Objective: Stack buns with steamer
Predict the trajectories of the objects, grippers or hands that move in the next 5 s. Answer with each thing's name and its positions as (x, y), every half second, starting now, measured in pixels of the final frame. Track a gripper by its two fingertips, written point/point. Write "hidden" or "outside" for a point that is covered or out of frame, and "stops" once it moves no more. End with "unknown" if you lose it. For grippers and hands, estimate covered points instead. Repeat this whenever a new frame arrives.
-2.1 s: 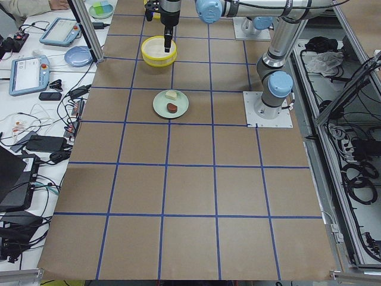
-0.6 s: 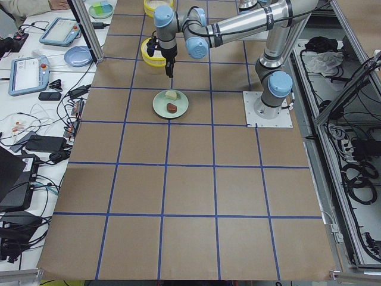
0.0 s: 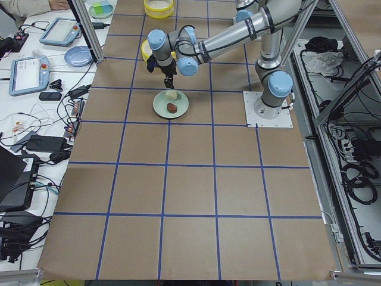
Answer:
pale cream bun: (171, 95) (169, 93) (167, 91) (165, 90) (156, 69) hidden hidden hidden hidden hidden hidden
yellow steamer tray: (159, 7) (159, 7) (159, 7) (159, 7) (162, 7) (162, 4) (160, 2) (158, 1) (155, 4) (153, 7) (153, 14)
robot's left gripper: (173, 89)/(175, 76) (171, 96)/(174, 84) (173, 99)/(175, 91) (168, 93)/(169, 91) (159, 69)/(159, 67) (152, 46)/(152, 45) (154, 46)/(154, 45) (157, 50)/(156, 45) (159, 52)/(154, 38) (153, 52)/(149, 38) (147, 71)/(144, 56)
robot's right gripper: outside outside (162, 0)/outside outside outside outside outside outside outside outside (158, 5)/(158, 4)

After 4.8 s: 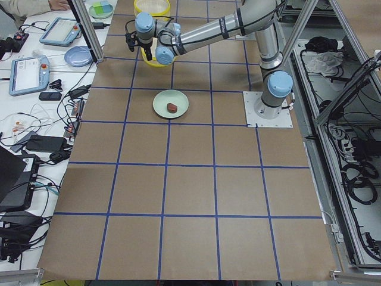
brown bun: (172, 108) (172, 108) (172, 108) (172, 108) (169, 106) (165, 104) (161, 102) (157, 86) (156, 71) (156, 56) (156, 42)
yellow steamer tray: (152, 8) (154, 21) (155, 32) (157, 37) (157, 40) stops
robot's left gripper: (149, 59)/(144, 44) (151, 84)/(150, 70) (166, 101)/(169, 88) (168, 109)/(174, 97) (169, 112)/(174, 101) (171, 110)/(171, 108) (161, 104)/(161, 103) (156, 91)/(156, 90) (152, 65)/(151, 63) (152, 47)/(151, 45) (155, 38)/(155, 37)
robot's right gripper: (157, 0)/outside (159, 11)/(159, 11) (160, 23)/(160, 22) (160, 28)/(160, 27) (161, 30)/(162, 30) (162, 31)/(162, 31) (162, 32)/(162, 32) (161, 32)/(162, 31) (159, 31)/(160, 27) (166, 13)/(169, 5) outside

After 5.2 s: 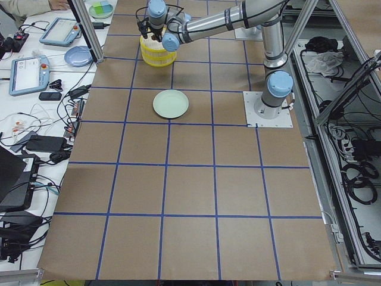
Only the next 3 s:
robot's left gripper: (157, 39)/(156, 37) (159, 44)/(154, 34) (153, 46)/(148, 32) (149, 60)/(149, 47) (162, 60)/(164, 49) (172, 53)/(174, 42) (173, 54)/(175, 41)

